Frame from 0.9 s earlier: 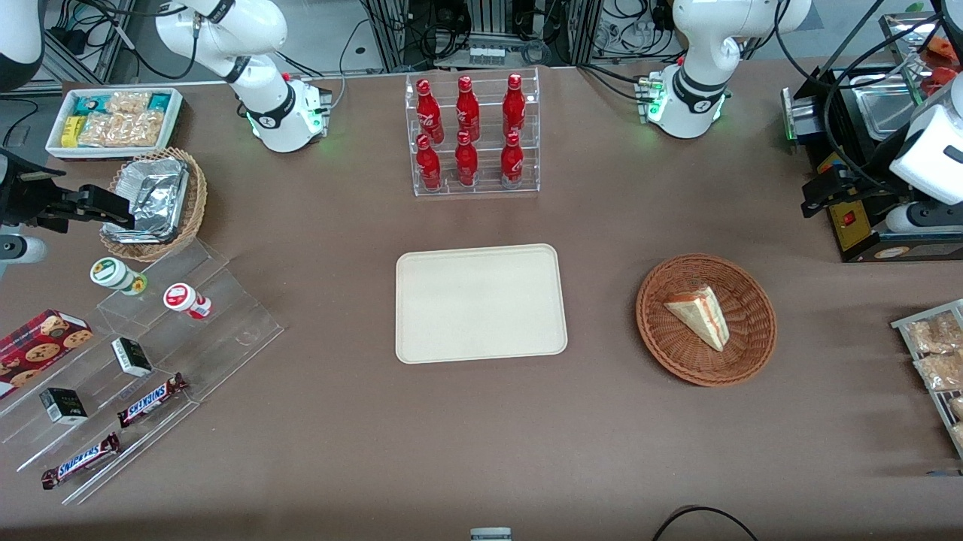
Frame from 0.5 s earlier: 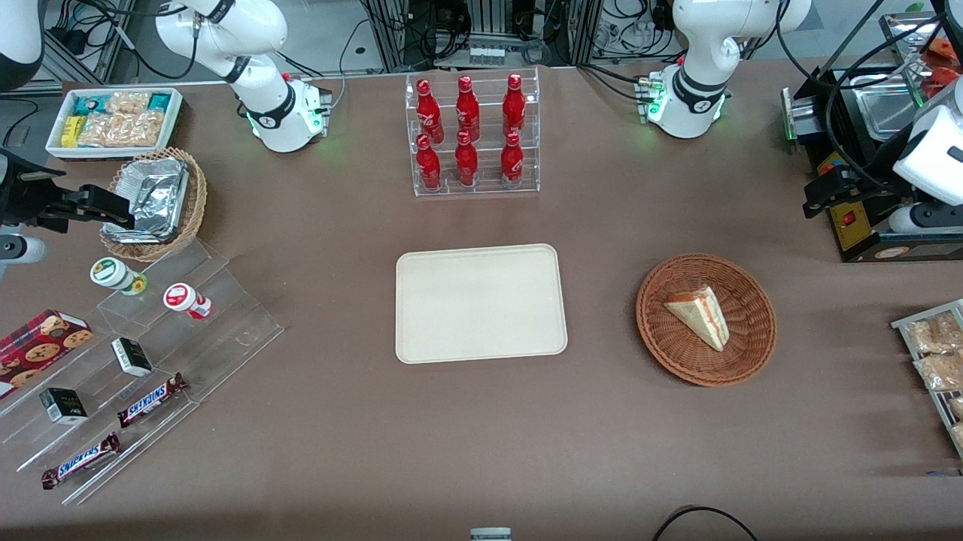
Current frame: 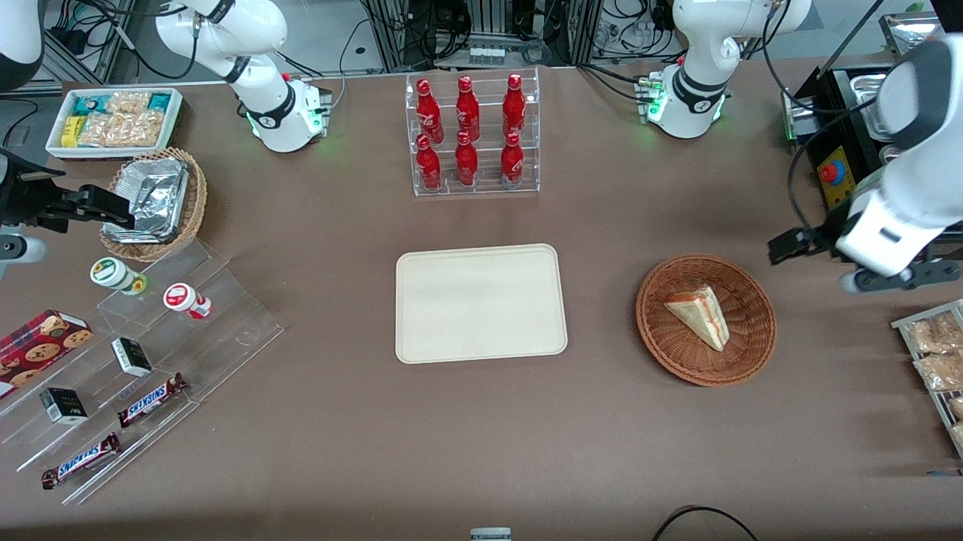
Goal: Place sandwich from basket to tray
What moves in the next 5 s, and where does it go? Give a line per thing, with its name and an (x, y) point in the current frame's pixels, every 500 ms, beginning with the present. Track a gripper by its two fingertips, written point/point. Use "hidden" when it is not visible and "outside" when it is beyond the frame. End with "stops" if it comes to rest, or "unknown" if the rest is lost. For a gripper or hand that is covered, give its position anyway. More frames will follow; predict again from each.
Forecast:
triangular sandwich: (700, 316) (700, 316) (700, 316) (700, 316) (700, 316) (700, 316) (700, 315) (701, 314) (699, 312) (639, 308) (579, 303)
gripper: (772, 260)/(826, 253) (720, 297)/(762, 279) (693, 302)/(728, 279) (688, 310)/(719, 286) (684, 313)/(715, 289) (685, 310)/(715, 286) (684, 309)/(714, 286) (697, 308)/(712, 296) (699, 301)/(707, 295) (677, 290)/(684, 287) (576, 275)/(583, 273)

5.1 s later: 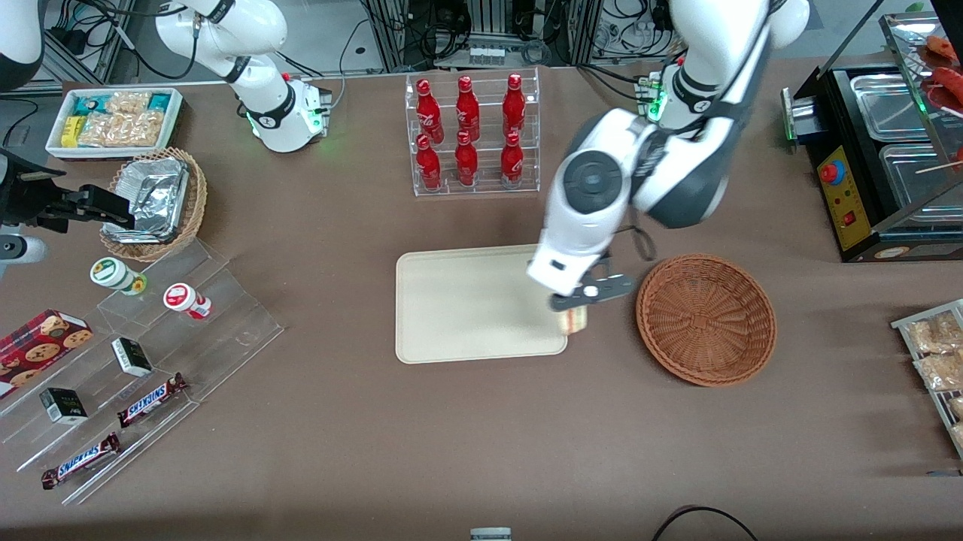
triangular sandwich: (570, 302) (499, 297) (478, 295) (470, 293) stops
gripper: (561, 276)/(568, 274) (495, 274)/(502, 273) (477, 275)/(483, 275) (470, 276)/(476, 276) (470, 277)/(477, 277) (456, 276)/(487, 274) (446, 280)/(487, 277) (493, 291)/(539, 279) (599, 277)/(648, 255) (688, 251)/(742, 233) (748, 238)/(805, 225)

